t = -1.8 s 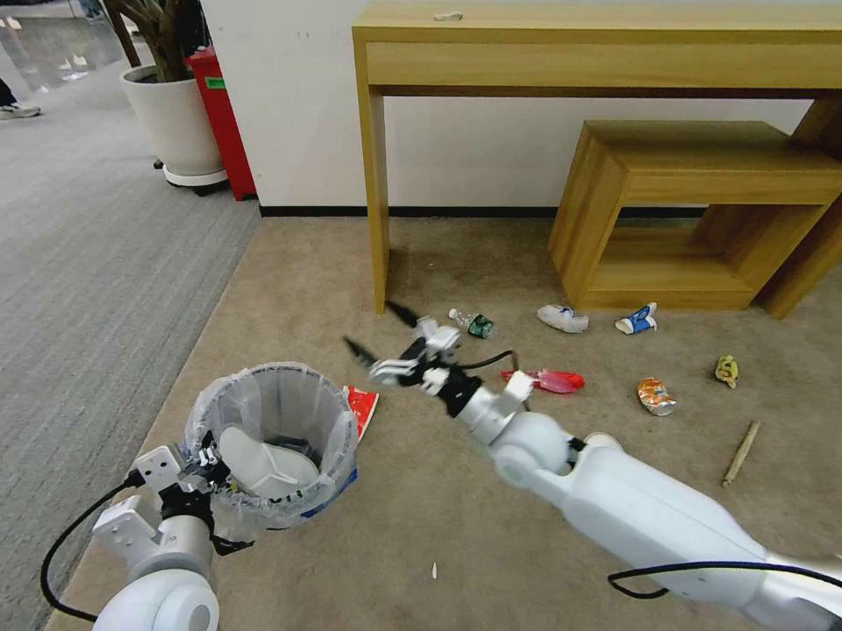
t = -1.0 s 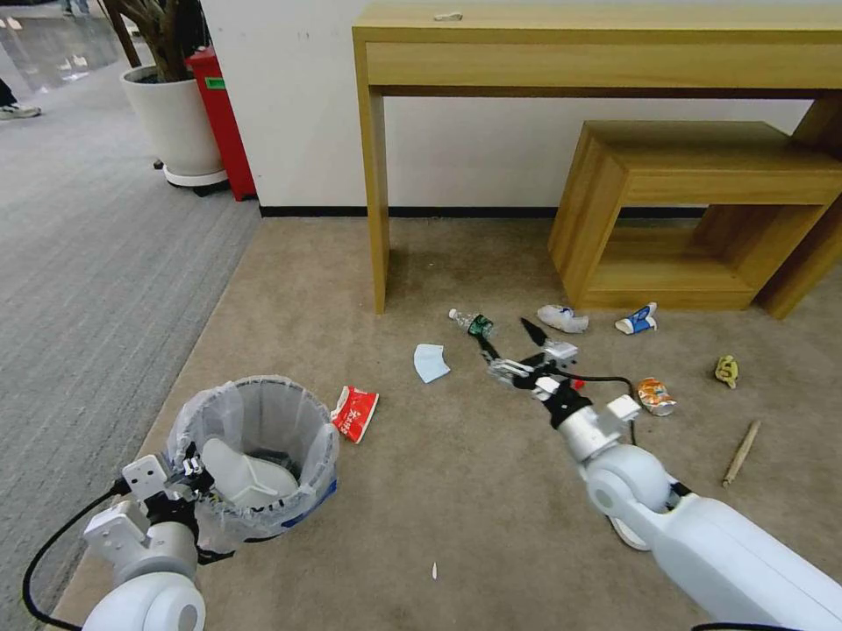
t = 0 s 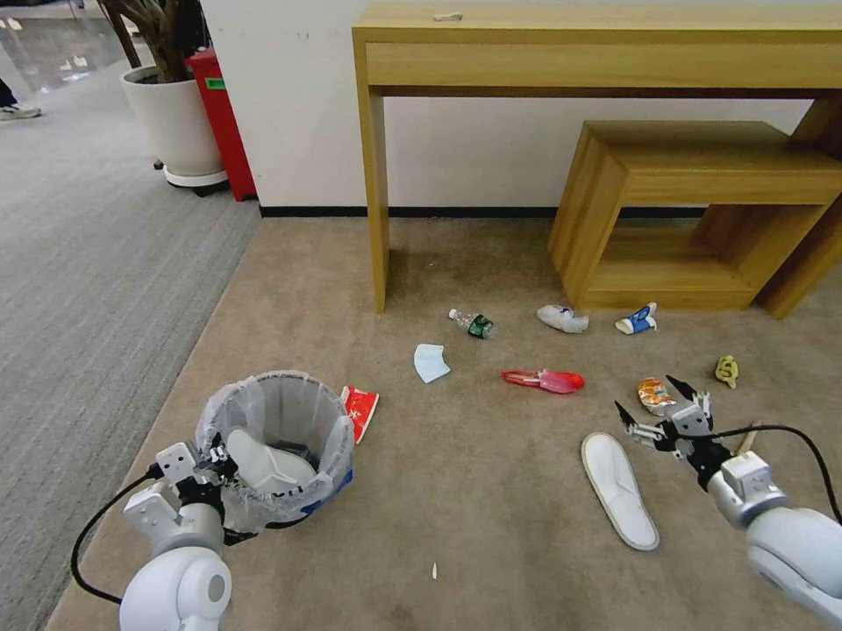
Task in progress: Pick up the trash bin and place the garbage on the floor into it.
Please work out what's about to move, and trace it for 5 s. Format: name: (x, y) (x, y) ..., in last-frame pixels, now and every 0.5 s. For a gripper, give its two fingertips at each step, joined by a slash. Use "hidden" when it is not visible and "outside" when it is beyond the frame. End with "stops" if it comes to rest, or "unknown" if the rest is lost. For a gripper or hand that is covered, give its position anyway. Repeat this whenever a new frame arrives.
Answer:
white slipper: (618, 490) (618, 490) (618, 490) (618, 490) (618, 490) (617, 489) (579, 452) (532, 405) (484, 359) (397, 314) (313, 326)
robot's right gripper: (668, 376)/(615, 401) (672, 424)/(622, 447) (709, 462)/(655, 474) (664, 483)/(616, 490) (649, 480)/(604, 486) (632, 469)/(597, 474) (612, 470)/(603, 472) (566, 432)/(565, 432) (494, 353)/(493, 353) (411, 295)/(410, 295) (326, 317)/(326, 318)

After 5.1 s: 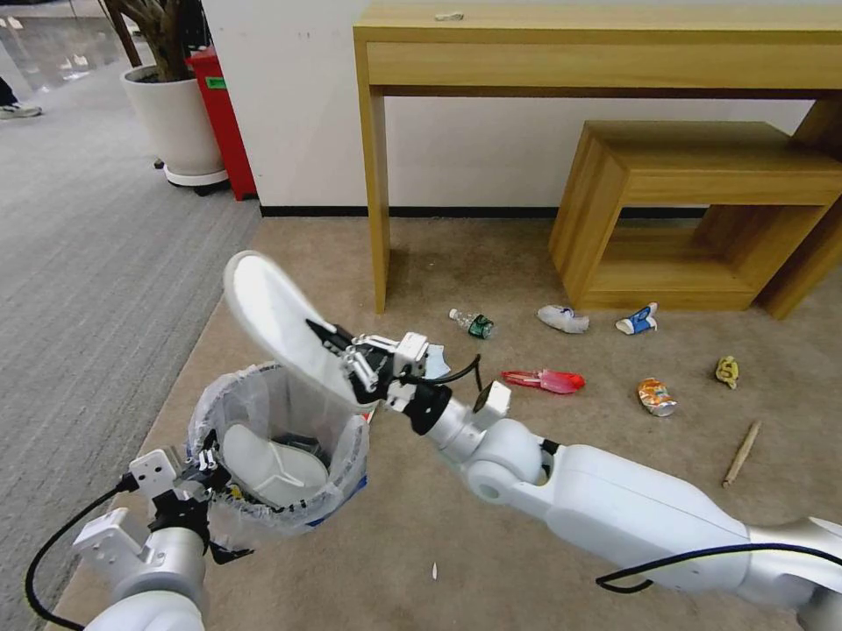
trash bin with plastic liner: (278, 454) (276, 454) (275, 453) (275, 453) (274, 452) (270, 452) (267, 451) (274, 458) (281, 477) (291, 483) (280, 476)
white slipper: (297, 331) (241, 366) (231, 402) (253, 438) (269, 466) (267, 464) (264, 462) (269, 469) (274, 486) (283, 492) (274, 485)
robot's left gripper: (213, 436)/(215, 435) (211, 439)/(214, 437) (211, 438)/(213, 437) (211, 437)/(213, 435) (213, 435)/(215, 434) (206, 435)/(208, 433) (205, 435)/(207, 434) (216, 441)/(218, 440) (222, 451)/(225, 451) (241, 454)/(243, 453) (223, 438)/(225, 437)
robot's right gripper: (315, 322)/(315, 322) (249, 359)/(248, 359) (232, 394)/(232, 394) (237, 396)/(229, 408) (259, 373)/(227, 417) (389, 282)/(341, 305) (546, 294)/(496, 303) (607, 321)/(553, 327) (632, 343)/(576, 347) (651, 360)/(594, 364) (643, 362)/(587, 368)

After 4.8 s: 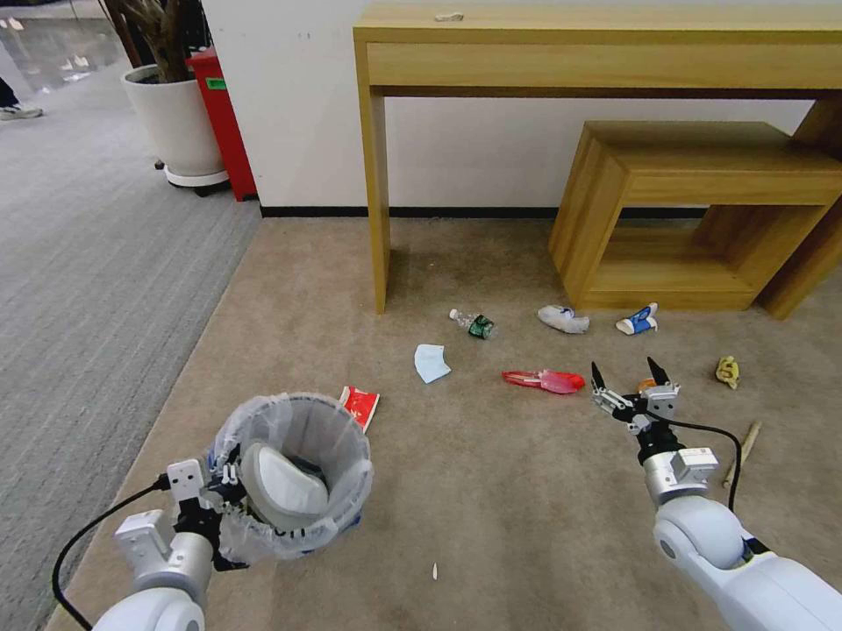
trash bin with plastic liner: (291, 477) (263, 474) (236, 470) (225, 469) (218, 469) (212, 469) (216, 465) (214, 463) (216, 460) stops
white slipper: (283, 486) (260, 483) (237, 479) (226, 478) (218, 478) (210, 478) (216, 476) (214, 472) stops
crushed red paper cup: (355, 413) (355, 413) (355, 413) (354, 420) (353, 430) (351, 439) (351, 439) (351, 439) (367, 436) (379, 435) (379, 444)
robot's left gripper: (235, 447)/(237, 447) (195, 438)/(197, 437) (170, 447)/(173, 446) (161, 451)/(163, 450) (146, 451)/(148, 449) (148, 449)/(151, 448) (152, 448)/(155, 446) (150, 445)/(152, 444) (153, 443)/(155, 442) stops
robot's right gripper: (650, 361)/(593, 366) (632, 362)/(578, 368) (624, 362)/(570, 369) (623, 365)/(570, 372) (620, 364)/(569, 371) stops

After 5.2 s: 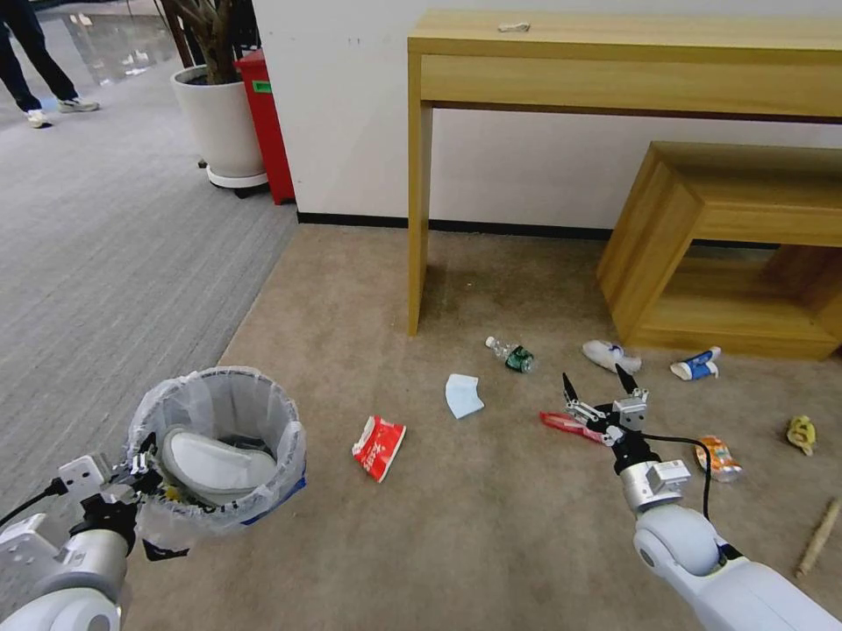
trash bin with plastic liner: (217, 455) (223, 460) (229, 465) (226, 470) (224, 474) (222, 475) (221, 477) (220, 477) (221, 475) (225, 472) (227, 470)
white slipper: (218, 467) (224, 471) (229, 476) (226, 482) (225, 486) (224, 488) (222, 489) (221, 490) (222, 487) (225, 484) (228, 481)
crushed red paper cup: (379, 447) (378, 455) (378, 464) stops
robot's left gripper: (152, 439)/(155, 438) (156, 438)/(158, 437) (167, 448)/(169, 447) (165, 455)/(167, 454) (165, 460)/(168, 459) (158, 463)/(161, 462) (160, 463)/(163, 462) (159, 463)/(161, 462) (161, 461)/(163, 460) (164, 458)/(167, 457) (166, 452)/(168, 451)
robot's right gripper: (618, 367)/(565, 377) (609, 367)/(556, 378) (516, 405)/(479, 412) (447, 424)/(408, 425) (399, 450)/(357, 448) (386, 457)/(343, 456) (396, 460)/(354, 460) (396, 457)/(357, 458) (390, 455)/(351, 457) (383, 453)/(345, 456) (376, 450)/(354, 452)

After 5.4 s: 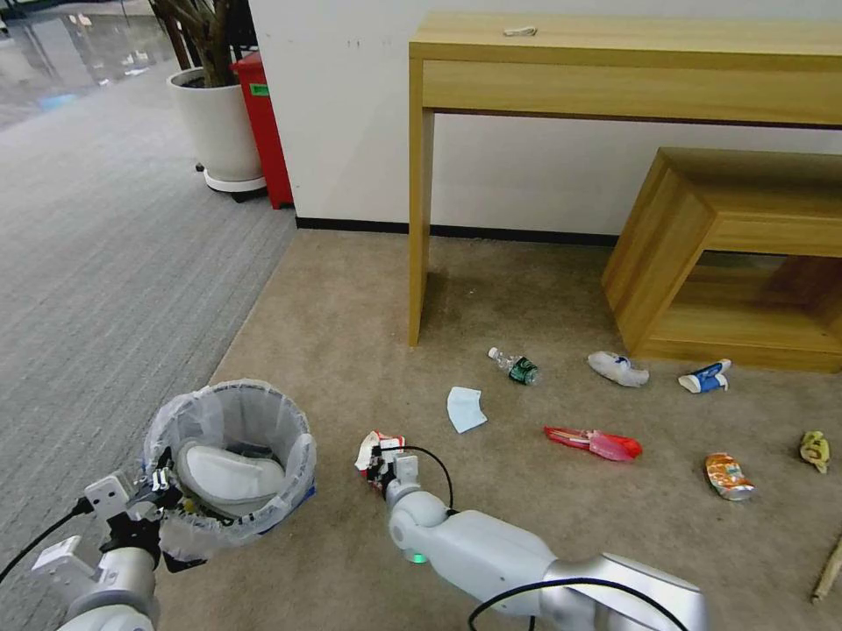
trash bin with plastic liner: (229, 468) (233, 472) (239, 476) (249, 461) (258, 446) (263, 437) (264, 440) (264, 442) (267, 445) stops
white slipper: (230, 478) (234, 484) (241, 488) (250, 472) (259, 456) (264, 448) (262, 451) stops
crushed red paper cup: (380, 461) (379, 423) (368, 375) (334, 388) (301, 401) (284, 414) (292, 427) (300, 440) stops
robot's left gripper: (168, 453)/(171, 452) (175, 459)/(177, 458) (181, 461)/(184, 460) (199, 426)/(201, 425) (200, 419)/(202, 418) (200, 417)/(203, 416) (201, 421)/(203, 420) (201, 424)/(203, 423) (205, 425)/(208, 424) stops
robot's right gripper: (377, 450)/(373, 450) (381, 414)/(381, 414) (379, 367)/(379, 367) (311, 357)/(310, 357) (281, 395)/(281, 395) (288, 405)/(278, 414) (314, 373)/(279, 398) (433, 290)/(390, 296) (556, 312)/(510, 311) (588, 334)/(540, 333) (597, 334)/(547, 333)

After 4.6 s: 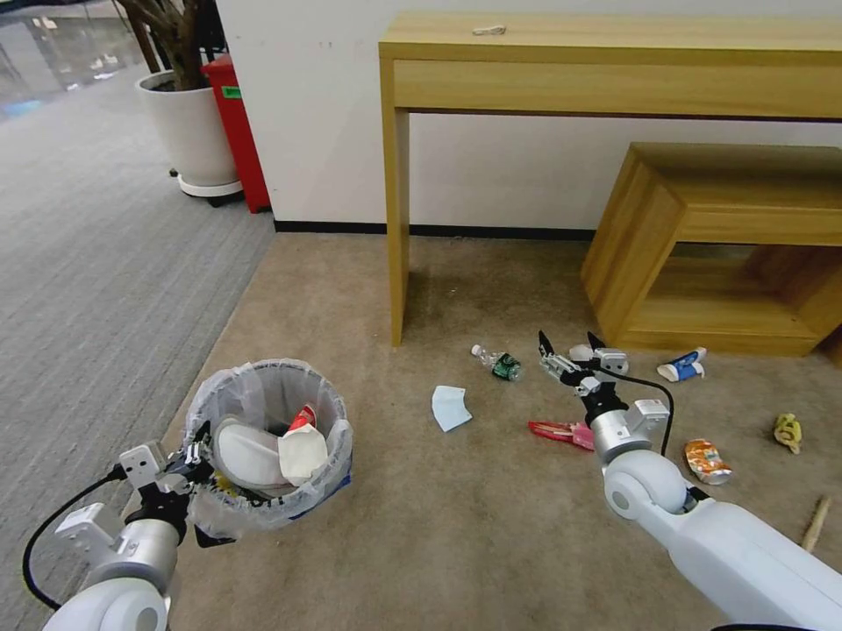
robot's right gripper: (591, 335)/(542, 334) (597, 333)/(547, 333) (595, 328)/(546, 329) (596, 326)/(546, 328) (599, 325)/(548, 330) (604, 325)/(552, 330) (604, 325)/(551, 331) (587, 334)/(539, 340) (539, 397)/(504, 408) (514, 415)/(483, 426) (468, 441)/(440, 458)

